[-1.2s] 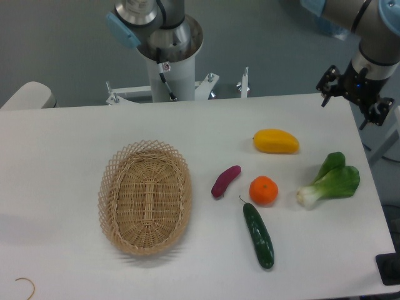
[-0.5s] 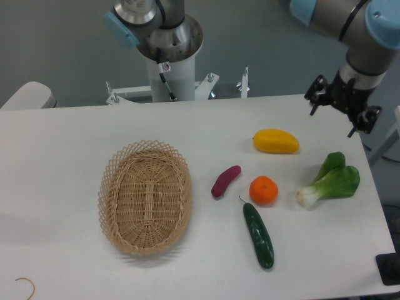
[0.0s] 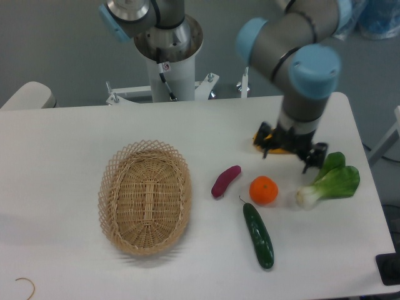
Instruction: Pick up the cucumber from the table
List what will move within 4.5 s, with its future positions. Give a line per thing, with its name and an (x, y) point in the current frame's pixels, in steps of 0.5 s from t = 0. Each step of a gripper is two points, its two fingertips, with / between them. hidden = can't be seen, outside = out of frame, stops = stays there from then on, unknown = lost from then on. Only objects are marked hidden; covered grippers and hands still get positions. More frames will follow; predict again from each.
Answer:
dark green cucumber: (258, 236) (258, 236) (258, 236) (258, 236) (258, 236) (263, 235) (278, 227) (313, 188) (338, 146) (341, 137)
gripper: (310, 166)/(274, 152) (260, 207)/(224, 201) (273, 232)/(238, 230) (278, 240)/(243, 240) (281, 239)/(247, 240) (271, 240)/(258, 240) (276, 237)/(266, 237) (322, 188)/(310, 186) (345, 148)/(333, 145) (345, 142)/(334, 138)

